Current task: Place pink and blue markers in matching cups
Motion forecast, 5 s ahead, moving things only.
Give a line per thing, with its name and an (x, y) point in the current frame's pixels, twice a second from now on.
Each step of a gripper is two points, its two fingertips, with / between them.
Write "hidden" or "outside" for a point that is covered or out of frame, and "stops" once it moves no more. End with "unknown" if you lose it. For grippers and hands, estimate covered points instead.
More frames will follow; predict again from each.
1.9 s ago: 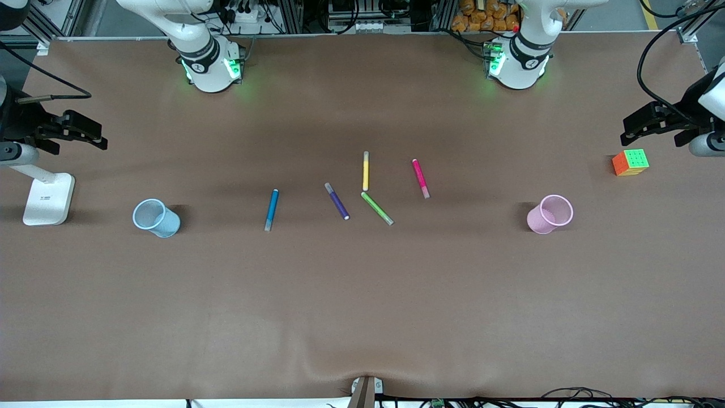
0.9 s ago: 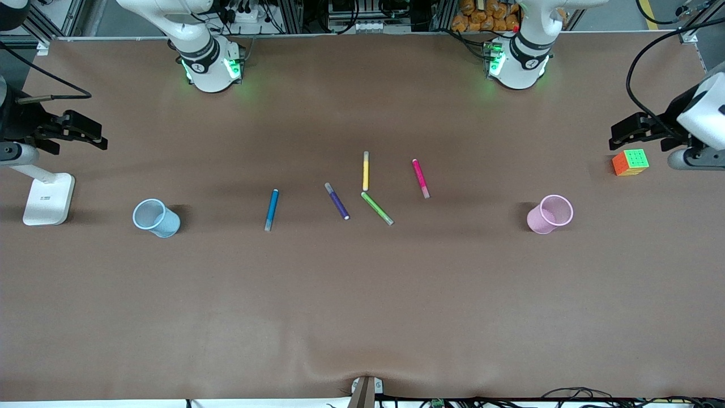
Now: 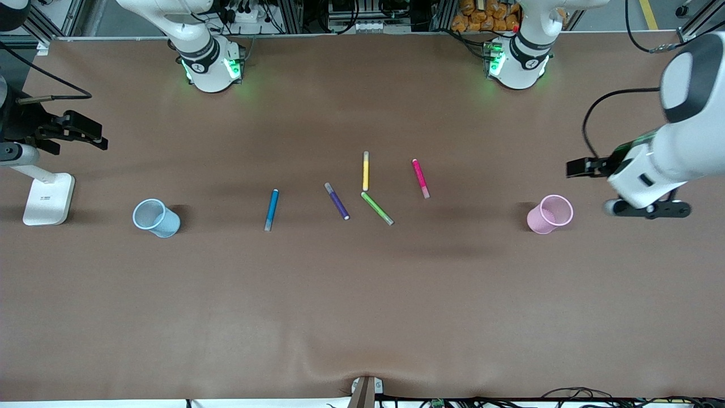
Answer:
blue marker: (272, 210) (272, 210) (272, 210) (272, 210) (272, 210) (272, 210) (272, 210) (272, 210) (271, 210) (256, 211) (214, 211)
pink marker: (420, 178) (420, 178) (420, 178) (420, 178) (420, 178) (420, 178) (420, 178) (420, 178) (421, 180) (448, 190) (506, 199)
robot's left gripper: (570, 175)/(612, 175) (521, 194)/(559, 192) (491, 204)/(526, 200) (450, 207)/(482, 198) (429, 213)/(458, 204) (420, 203)/(445, 194) (421, 199)/(437, 194) (422, 199)/(431, 197) (425, 200)/(429, 198) (452, 214)/(457, 213) (513, 229)/(519, 228)
robot's right gripper: (61, 150)/(105, 145) (61, 150)/(105, 146) (63, 151)/(106, 146) (113, 187)/(154, 178) (172, 221)/(208, 213) (216, 229)/(249, 226) (242, 227)/(272, 224) (254, 223)/(282, 219) (261, 226)/(278, 223) (264, 227)/(269, 226) (217, 233)/(223, 231)

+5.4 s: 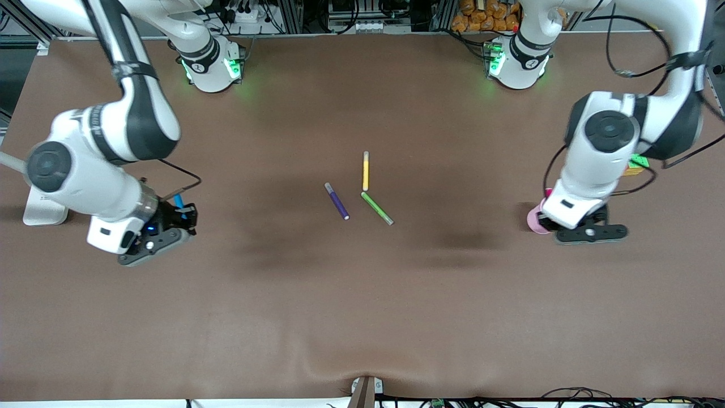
blue marker: (182, 212) (155, 217) (138, 220) (142, 223) (150, 221) (154, 217) stops
robot's left gripper: (558, 234)/(565, 234) (576, 243)/(582, 243) (563, 241)/(570, 241) (559, 239)/(565, 239) (552, 239)/(564, 240) (553, 239)/(589, 241) (559, 241)/(599, 241) (558, 223)/(601, 222) (572, 192)/(620, 191) (599, 174)/(649, 174) (619, 173)/(669, 172)
robot's right gripper: (187, 235)/(193, 232) (160, 228)/(165, 223) (153, 227)/(156, 221) (153, 233)/(155, 226) (159, 227)/(160, 221) (164, 212)/(164, 206) (167, 212)/(168, 200) (152, 220)/(161, 188) (142, 213)/(159, 185) (138, 206)/(161, 180) (125, 192)/(157, 172)

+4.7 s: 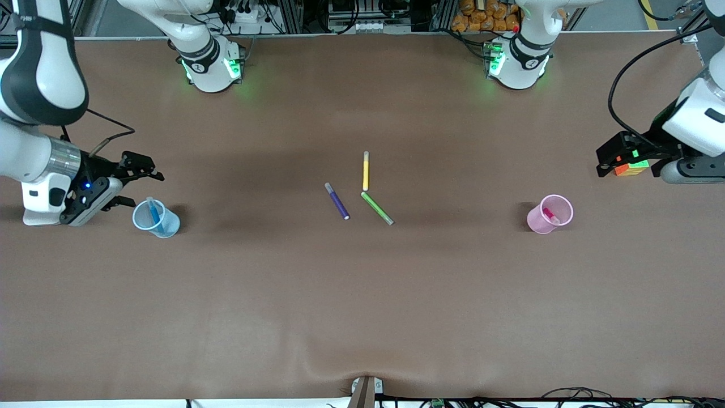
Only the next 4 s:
robot's left gripper: (603, 174)/(654, 174) (624, 172)/(674, 171) (644, 152)/(693, 149) (650, 140)/(701, 139) (640, 138)/(690, 137) (638, 139)/(688, 137) stops
robot's right gripper: (135, 202)/(162, 178) (115, 186)/(150, 169) (93, 156)/(134, 145) (54, 132)/(100, 125) (45, 123)/(90, 117) (45, 124)/(90, 118) (43, 129)/(89, 124) stops

